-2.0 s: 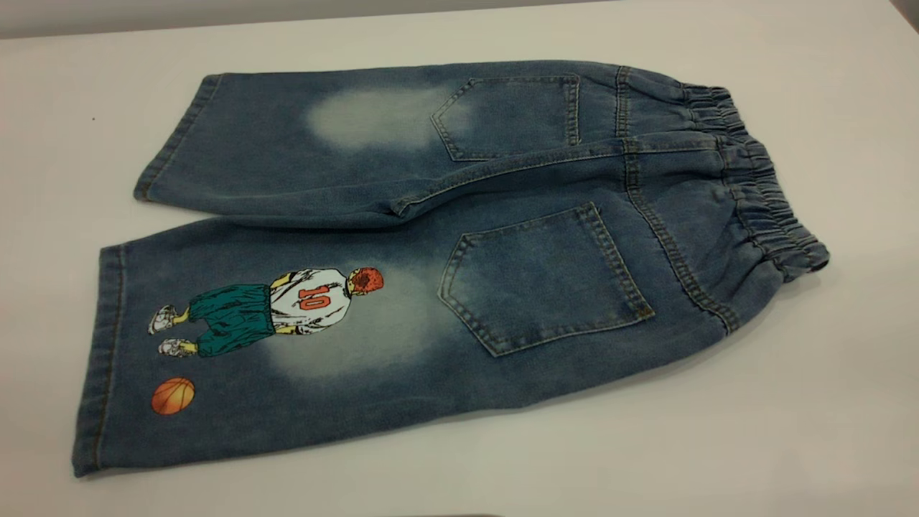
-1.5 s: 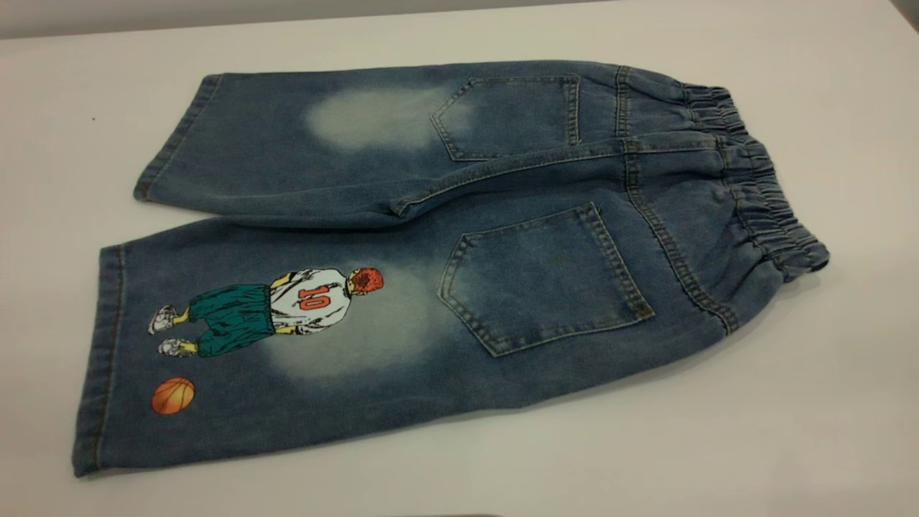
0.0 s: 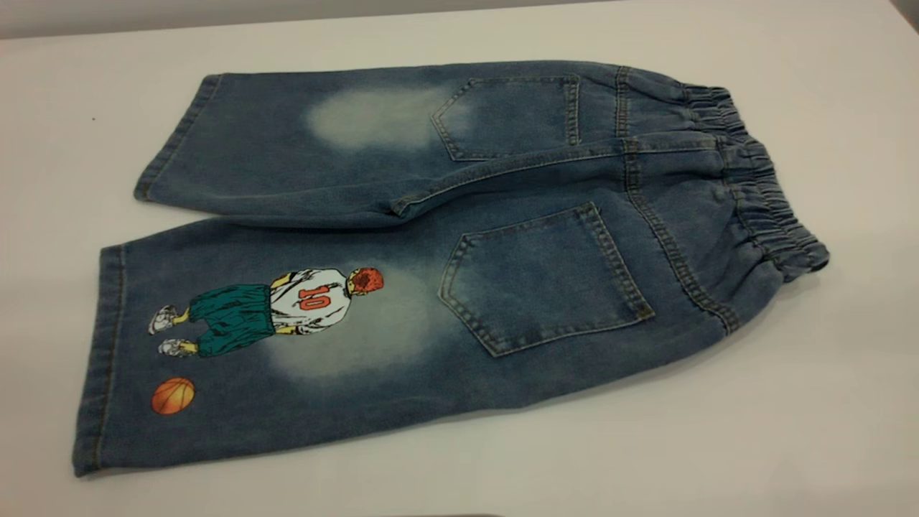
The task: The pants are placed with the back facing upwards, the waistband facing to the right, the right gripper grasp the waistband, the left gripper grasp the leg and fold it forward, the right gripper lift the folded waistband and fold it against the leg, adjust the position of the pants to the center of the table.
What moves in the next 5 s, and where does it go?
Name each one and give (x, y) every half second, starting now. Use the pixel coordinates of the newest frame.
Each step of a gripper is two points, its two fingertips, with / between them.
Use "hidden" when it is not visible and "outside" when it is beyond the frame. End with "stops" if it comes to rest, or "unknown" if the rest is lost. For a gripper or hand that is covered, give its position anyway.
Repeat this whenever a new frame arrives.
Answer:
blue denim pants: (435, 250) (435, 250) (435, 250) (435, 250) (435, 250) (435, 250) (435, 250) (435, 250) (435, 250) (438, 245) (451, 227)
robot's left gripper: outside outside outside/(50, 34) (59, 60)/(117, 53) (62, 43)/(119, 36) (62, 43)/(120, 35) (55, 221)/(115, 210) (75, 394)/(137, 387) (90, 432)/(151, 427) (95, 467)/(155, 461) (137, 427)/(141, 427)
robot's right gripper: outside outside (908, 28)/outside (802, 193)/(866, 231) (763, 243)/(820, 277) (767, 260)/(784, 271) (772, 263)/(776, 265) stops

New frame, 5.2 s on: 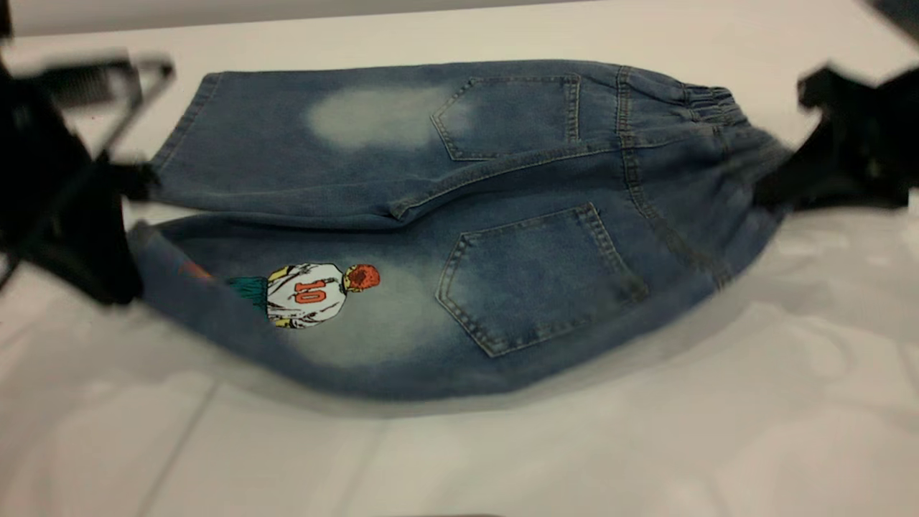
blue denim pants: (457, 218) (448, 176) (440, 134) (460, 108) (488, 88) (499, 92) (510, 96) (514, 98) (514, 91) (507, 87) (503, 89)
robot's left gripper: (152, 305)/(156, 305) (146, 70)/(150, 69) (188, 23)/(192, 23) (215, 31)/(219, 31) (212, 28)/(216, 28) outside (256, 51)/(296, 60) (398, 28)/(438, 38) (479, 51)/(517, 61) outside (472, 53)/(508, 67)
robot's right gripper: (760, 203)/(763, 205) (766, 33)/(769, 35) (737, 41)/(740, 44) (750, 46)/(753, 48) (776, 25)/(780, 28) outside/(791, 15) outside outside/(736, 3) outside/(721, 12) outside/(749, 26) (738, 76)/(785, 91)

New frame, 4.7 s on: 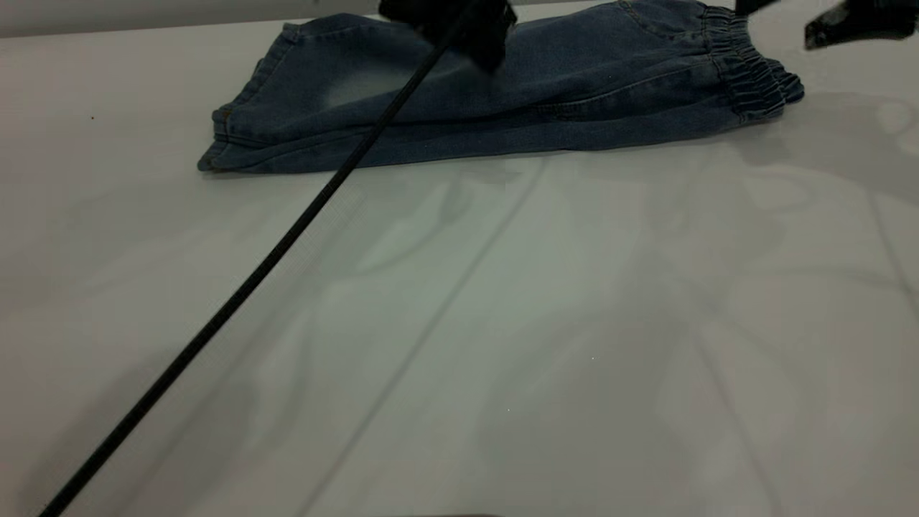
blue denim pants: (503, 89) (503, 89) (503, 89) (482, 86) (475, 86) (475, 86) (475, 86) (456, 87) (428, 91) stops
robot's left gripper: (475, 29)/(512, 44) (471, 55)/(508, 68) (471, 55)/(508, 68) (471, 55)/(508, 67) (458, 47)/(495, 59) stops
robot's right gripper: (736, 16)/(783, 42) (732, 91)/(778, 101) (728, 102)/(772, 112) (734, 102)/(736, 103) (736, 26)/(737, 27) outside (674, 57)/(721, 70) (687, 84)/(695, 87) (654, 83)/(655, 83) (668, 72)/(689, 91) (662, 66)/(691, 93)

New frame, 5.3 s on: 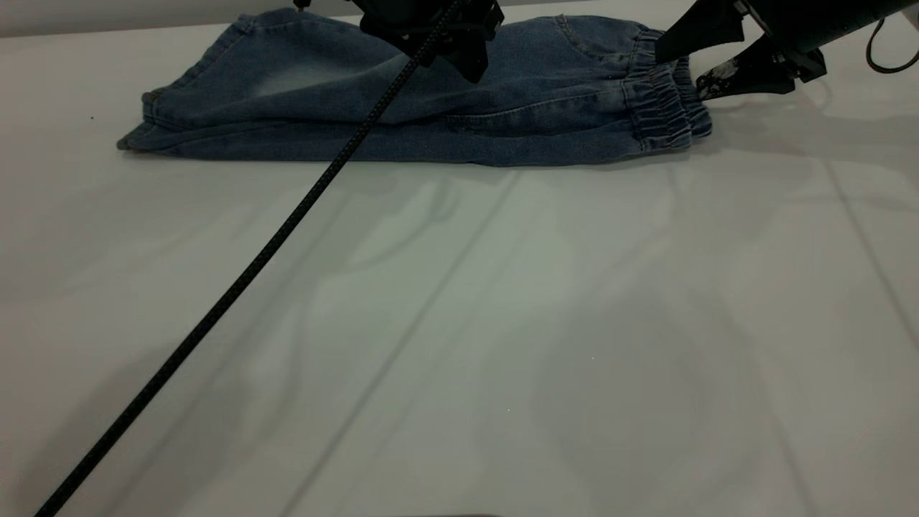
blue denim pants: (422, 93) (422, 93) (433, 93) (459, 93) (485, 93) (488, 94) (475, 96) (462, 97) (436, 106) (406, 116) (376, 126)
robot's left gripper: (458, 47)/(496, 56) (458, 48)/(496, 57) (412, 63)/(450, 71) (334, 94)/(371, 102) (405, 125)/(441, 135) (398, 55)/(435, 64) (321, 109)/(357, 119) (352, 125)/(387, 133) (317, 63)/(354, 75) outside outside
robot's right gripper: (657, 60)/(684, 88) (606, 77)/(635, 101) (626, 93)/(627, 94) (688, 77)/(689, 79) outside outside outside outside outside outside outside/(255, 0)

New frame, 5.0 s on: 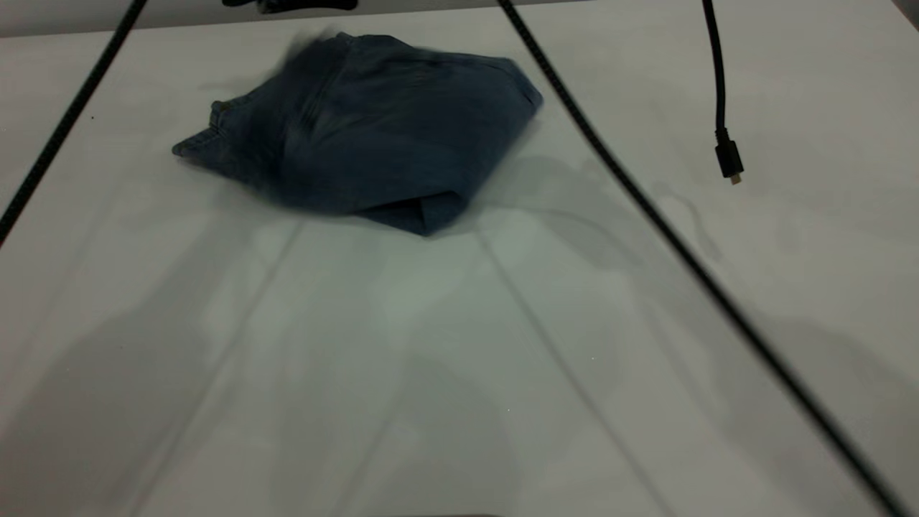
blue denim pants: (376, 126) (374, 126) (373, 126) (377, 132) (389, 136) (403, 135) (418, 134) stops
robot's left gripper: outside outside (333, 54)/(364, 68) (361, 150)/(381, 170) (449, 147)/(488, 155) outside outside outside outside outside outside
robot's right gripper: outside/(255, 0) (360, 9)/(408, 26) (568, 41)/(615, 55) (576, 53)/(623, 65) outside outside outside outside outside outside outside

